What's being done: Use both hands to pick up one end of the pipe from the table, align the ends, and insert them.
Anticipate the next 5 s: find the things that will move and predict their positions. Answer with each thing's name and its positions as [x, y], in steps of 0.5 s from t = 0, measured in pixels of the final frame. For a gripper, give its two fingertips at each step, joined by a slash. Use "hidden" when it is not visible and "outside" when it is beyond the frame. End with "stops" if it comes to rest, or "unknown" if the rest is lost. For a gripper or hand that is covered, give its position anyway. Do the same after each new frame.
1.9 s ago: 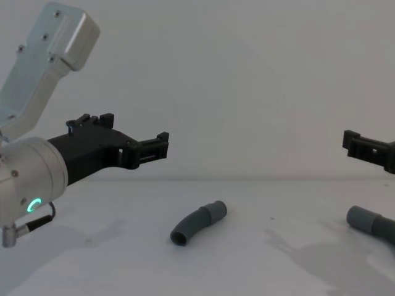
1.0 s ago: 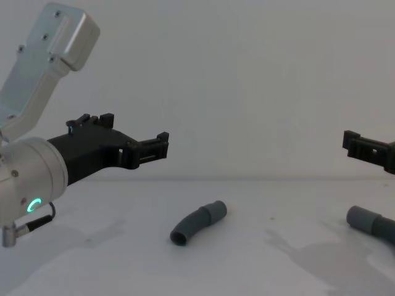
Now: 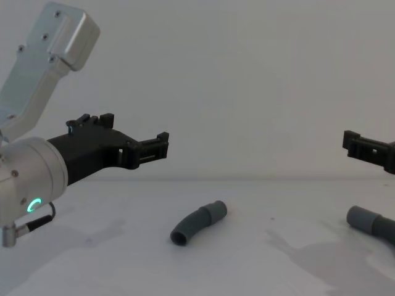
robot's left gripper: [114, 119]/[166, 139] [121, 122]/[171, 144] [139, 135]/[183, 160] [150, 148]/[193, 168] [162, 161]/[205, 178] [166, 176]/[210, 192] [169, 186]/[213, 201] [175, 193]/[217, 209] [180, 195]/[220, 212] [189, 194]/[228, 211] [191, 198]/[231, 216]

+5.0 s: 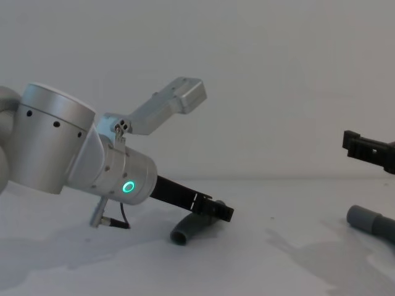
robot's left gripper: [191, 198]/[231, 216] [190, 201]/[229, 219] [194, 204]/[233, 222] [194, 206]/[233, 225] [199, 209]/[230, 224] [200, 211]/[227, 224] [201, 212]/[225, 223] [203, 213]/[222, 222] [204, 214]/[220, 221] stops
robot's right gripper: [348, 131]/outside [348, 131]/outside [348, 131]/outside [348, 131]/outside [348, 131]/outside [348, 131]/outside [348, 131]/outside [346, 135]/outside [358, 152]/outside [367, 172]/outside [366, 192]/outside

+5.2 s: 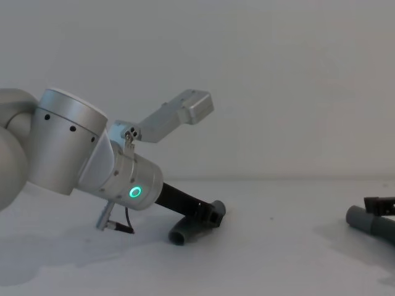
gray hose with white connector: [201, 220] [201, 220] [201, 220] [201, 220] [201, 220] [201, 220] [201, 220] [201, 220] [202, 218] [204, 216] [215, 185]
gray hose with gray socket: [381, 228] [381, 228] [381, 228] [381, 228] [381, 228] [381, 228] [381, 228] [384, 227] [387, 222] [389, 213] [394, 168]
robot's left gripper: [205, 214]/[219, 221] [205, 214]/[219, 221] [205, 214]/[219, 221] [205, 214]/[219, 221] [205, 214]/[219, 221] [205, 214]/[219, 221] [205, 214]/[219, 221] [205, 214]/[219, 221] [205, 214]/[219, 221] [210, 210]/[223, 217] [222, 178]/[235, 187]
robot's right gripper: [368, 199]/outside [374, 212]/outside [376, 219]/outside [377, 223]/outside [376, 225]/outside [373, 229]/outside [378, 229]/outside [389, 227]/outside [392, 226]/outside outside outside

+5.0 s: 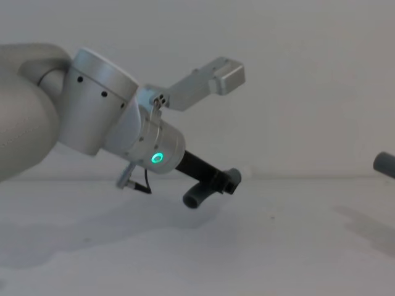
gray hose with white connector: [215, 185] [220, 159] [221, 156] [222, 154] [224, 158] [225, 163] [227, 167] [229, 172] [233, 174] [241, 178] [247, 181]
gray hose with gray socket: [394, 168] [394, 152] [393, 162] [393, 173] [393, 188] [393, 204] [392, 216] [390, 222] [385, 216] [383, 211] [378, 207]
robot's left gripper: [222, 178]/[235, 187] [229, 152]/[240, 162] [237, 142]/[247, 152] [233, 153]/[240, 163] [228, 161]/[232, 171] [242, 162]/[245, 173] [248, 168]/[250, 178] [249, 172]/[251, 182] [253, 175]/[255, 185] [261, 179]/[262, 189] [266, 182]/[268, 191]
robot's right gripper: outside outside outside outside outside outside outside outside outside outside [394, 210]/outside

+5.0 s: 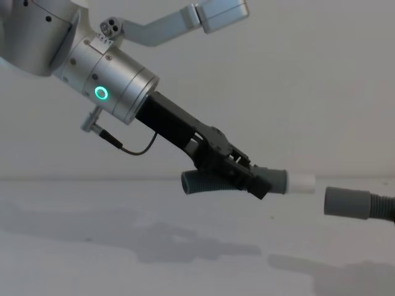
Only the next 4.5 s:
gray hose with white connector: [247, 181] [252, 183] [251, 186] [245, 190] [244, 193] [245, 195] [251, 194] [255, 194] [255, 198] [256, 200]
gray hose with gray socket: [378, 207] [373, 204] [372, 203] [374, 204] [375, 205] [375, 206] [374, 204] [374, 210] [372, 209] [370, 209]
robot's left gripper: [266, 182]/[268, 191] [270, 184]/[272, 193] [270, 186]/[272, 196] [266, 191]/[268, 202] [261, 195]/[264, 206] [263, 196]/[266, 207] [270, 195]/[273, 206] [273, 195]/[277, 206] [274, 198]/[278, 209] [273, 202]/[277, 212]
robot's right gripper: [394, 210]/outside [387, 208]/[388, 200] [385, 206]/[386, 198] [387, 207]/[388, 199] [389, 210]/[390, 202] [391, 209]/[391, 202] [389, 207]/[390, 200] [389, 213]/[390, 205] [387, 214]/[388, 207] [384, 212]/[385, 204]

